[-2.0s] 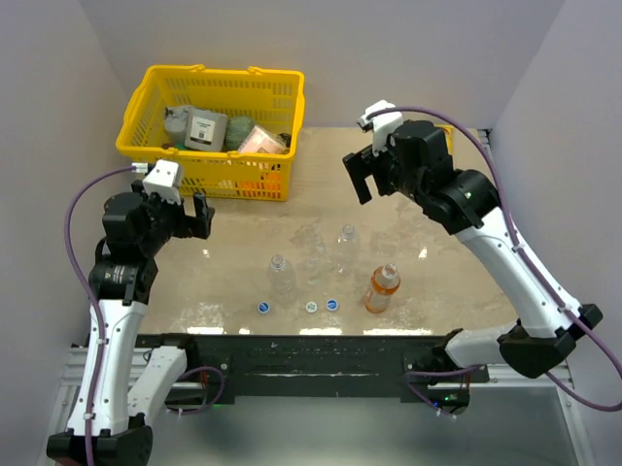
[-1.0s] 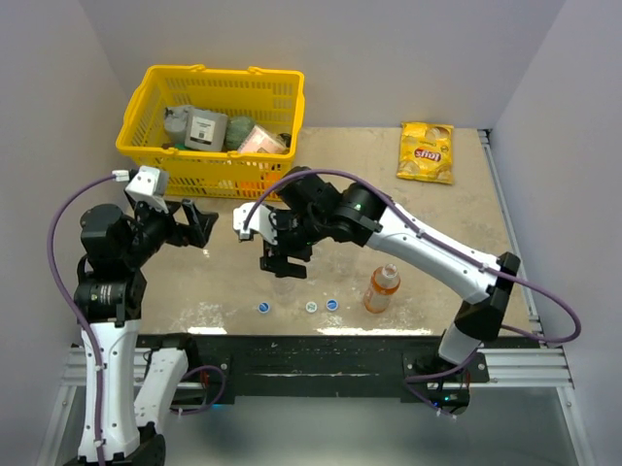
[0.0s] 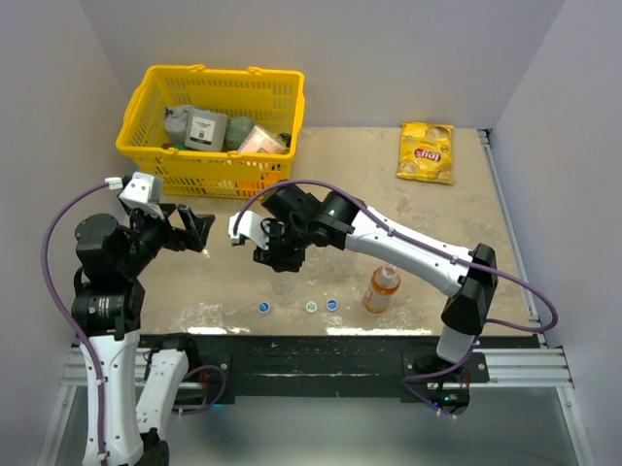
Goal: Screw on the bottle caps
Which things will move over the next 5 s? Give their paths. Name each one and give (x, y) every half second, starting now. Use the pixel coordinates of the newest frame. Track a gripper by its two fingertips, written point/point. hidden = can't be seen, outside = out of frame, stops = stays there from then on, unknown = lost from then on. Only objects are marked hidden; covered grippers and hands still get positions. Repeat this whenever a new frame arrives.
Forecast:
clear plastic bottle: (282, 279) (274, 256) (266, 233) (261, 231) (255, 229) (252, 228) (253, 223) (254, 221) (234, 201) (181, 171) (134, 175)
robot's left gripper: (175, 205)/(212, 214) (186, 213)/(220, 227) (220, 223)/(241, 256) (251, 224)/(261, 259) (264, 220)/(275, 252) (268, 222)/(277, 255) (269, 231)/(275, 253) (263, 235)/(270, 254) (236, 217)/(252, 231) (175, 177)/(200, 180) (135, 174)/(164, 171)
robot's right gripper: (277, 269)/(277, 257) (274, 265)/(274, 255) (281, 209)/(283, 199) (274, 211)/(275, 200) (270, 213)/(271, 203) (264, 213)/(265, 203) (267, 203)/(268, 194) (295, 199)/(306, 164) (322, 309)/(317, 292) (275, 307)/(274, 293) (264, 320)/(265, 305)

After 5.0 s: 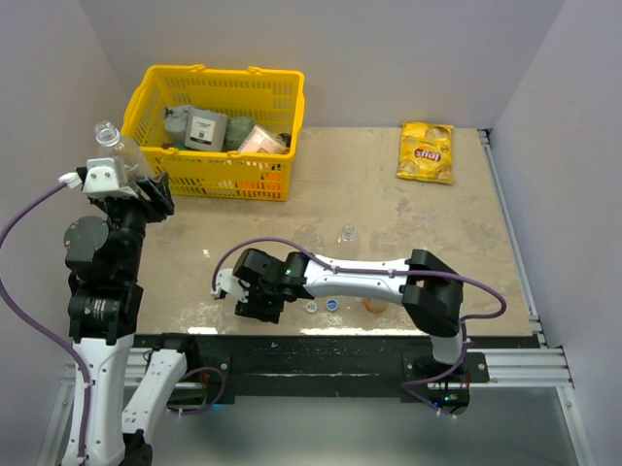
clear plastic bottle: (134, 175) (131, 182) (132, 186) (136, 188) (140, 190) (144, 191) (165, 190) (189, 201) (214, 210) (228, 204) (241, 199)
blue and white bottle cap: hidden hidden hidden hidden hidden hidden hidden hidden (319, 210) (312, 204) (305, 197)
robot's left gripper: (136, 173)/(164, 171) (134, 181)/(162, 178) (136, 185)/(164, 183) (139, 187)/(167, 184) (144, 190)/(171, 188) (145, 190)/(172, 188) (153, 190)/(179, 190) (202, 211)/(216, 232) (227, 180)/(232, 206) (248, 190)/(251, 216) (241, 194)/(246, 219)
robot's right gripper: (263, 320)/(265, 304) (266, 323)/(267, 308) (258, 310)/(260, 297) (255, 308)/(256, 296) (255, 307)/(256, 297) (255, 308)/(257, 296) (258, 302)/(259, 293) (316, 199)/(320, 184) (313, 213)/(314, 198) (313, 196)/(316, 180) (304, 203)/(306, 188)

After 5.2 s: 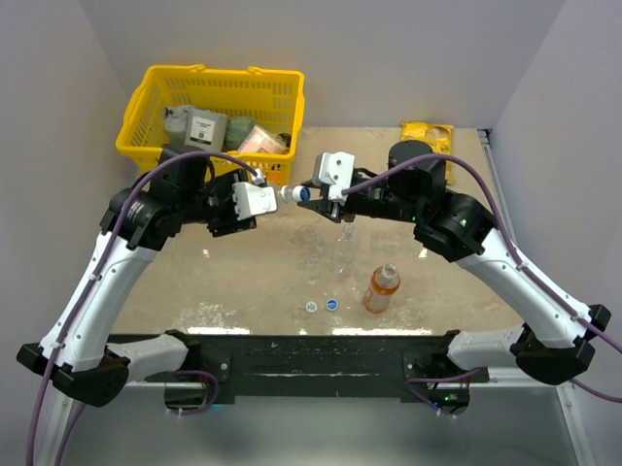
clear plastic bottle: (248, 196) (242, 201) (239, 205) (239, 208) (239, 206) (237, 206) (235, 206) (232, 200) (226, 190) (220, 183) (220, 182)
blue and white bottle cap: (301, 194) (293, 200) (289, 203) (291, 200) (288, 200) (283, 202) (279, 203) (275, 197) (269, 188) (267, 175) (268, 172)
robot's left gripper: (242, 194)/(247, 220) (240, 202)/(246, 228) (236, 200)/(245, 226) (236, 203)/(244, 229) (237, 199)/(245, 225) (237, 201)/(245, 226) (234, 202)/(243, 227) (229, 190)/(239, 214) (217, 177)/(229, 199) (207, 162)/(220, 182) (197, 159)/(212, 174)
robot's right gripper: (299, 200)/(301, 185) (289, 202)/(292, 188) (289, 209)/(292, 196) (289, 205)/(292, 192) (287, 207)/(289, 193) (283, 206)/(285, 192) (279, 211)/(281, 198) (275, 202)/(278, 191) (271, 191)/(276, 184) (270, 176)/(274, 172) (266, 166)/(270, 165)

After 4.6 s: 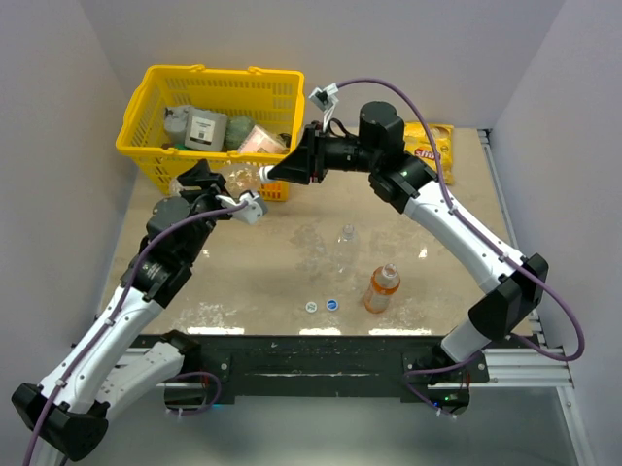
clear plastic bottle: (219, 182) (220, 182) (247, 214) (256, 224) (260, 226) (262, 226) (247, 213) (229, 201) (232, 208) (251, 223) (258, 232)
blue and white bottle cap: (266, 174) (269, 172) (287, 208) (295, 220) (299, 223) (301, 224) (287, 210) (272, 198) (273, 206) (287, 219) (296, 229)
robot's left gripper: (206, 160)/(219, 179) (196, 159)/(211, 174) (235, 199)/(244, 221) (261, 219)/(267, 244) (262, 218)/(267, 243) (262, 218)/(267, 243) (244, 199)/(253, 222) (220, 180)/(234, 199) (210, 176)/(223, 193) (253, 225)/(260, 248) (262, 229)/(266, 253)
robot's right gripper: (271, 173)/(274, 170) (266, 165)/(270, 163) (336, 132)/(349, 109) (330, 229)/(327, 197) (310, 239)/(303, 213) (303, 231)/(299, 219) (287, 217)/(287, 203) (271, 206)/(274, 195) (270, 201)/(277, 186) (324, 233)/(321, 198) (305, 248)/(296, 222)

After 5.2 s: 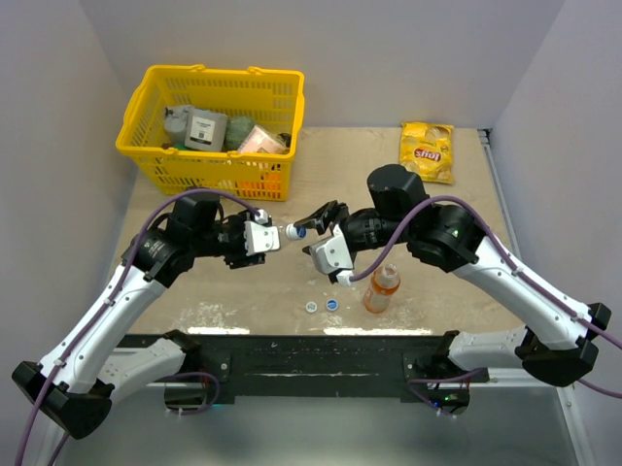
clear plastic bottle: (258, 233) (256, 233) (235, 205) (245, 214) (254, 224) (260, 231) (260, 232) (250, 219) (229, 199) (236, 209) (261, 228)
blue and white bottle cap: (296, 231) (295, 232) (275, 201) (284, 212) (294, 222) (300, 230) (300, 232) (289, 216) (271, 192) (280, 203) (299, 225)
robot's left gripper: (263, 229)/(266, 253) (261, 228)/(264, 252) (224, 184)/(238, 203) (225, 185)/(238, 204) (266, 230)/(269, 254) (268, 229)/(270, 253) (267, 227)/(269, 251) (256, 211)/(262, 234) (218, 171)/(231, 186) (205, 170)/(218, 187) (261, 228)/(264, 251)
robot's right gripper: (302, 248)/(294, 225) (298, 241)/(293, 228) (271, 201)/(275, 190) (296, 138)/(305, 121) (323, 236)/(315, 205) (307, 242)/(298, 221) (304, 239)/(297, 224) (292, 224)/(290, 212) (276, 185)/(281, 180) (289, 155)/(299, 147) (322, 236)/(317, 201)

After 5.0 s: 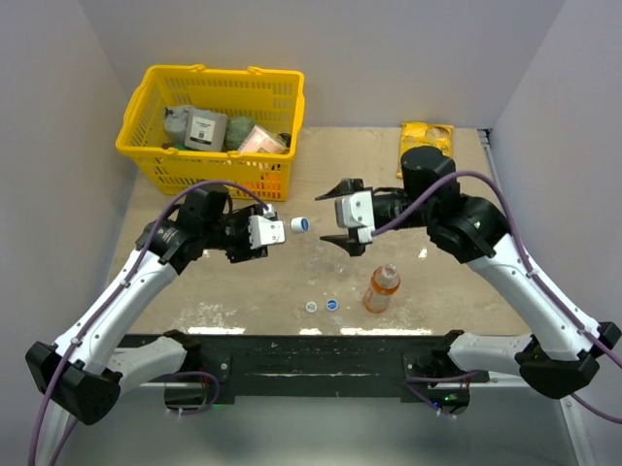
clear plastic bottle: (261, 228) (262, 230) (258, 228) (263, 189) (295, 141) (378, 157) (393, 189) stops
blue and white bottle cap: (299, 225) (301, 229) (296, 227) (303, 178) (334, 121) hidden hidden hidden hidden (396, 158) hidden
robot's left gripper: (260, 227)/(263, 250) (266, 234)/(268, 257) (262, 228)/(265, 252) (234, 200)/(246, 220) (233, 188)/(255, 222) (236, 190)/(259, 224) (233, 194)/(257, 227) (229, 194)/(255, 226) (230, 195)/(255, 227) (232, 195)/(256, 228) (234, 199)/(257, 232)
robot's right gripper: (320, 234)/(316, 198) (308, 243)/(300, 221) (298, 235)/(294, 222) (276, 203)/(278, 194) (333, 123)/(340, 114) (390, 143)/(399, 134) (394, 170)/(401, 163) (392, 165)/(400, 159) (391, 167)/(400, 161) (386, 168)/(403, 157) (384, 147)/(411, 127)

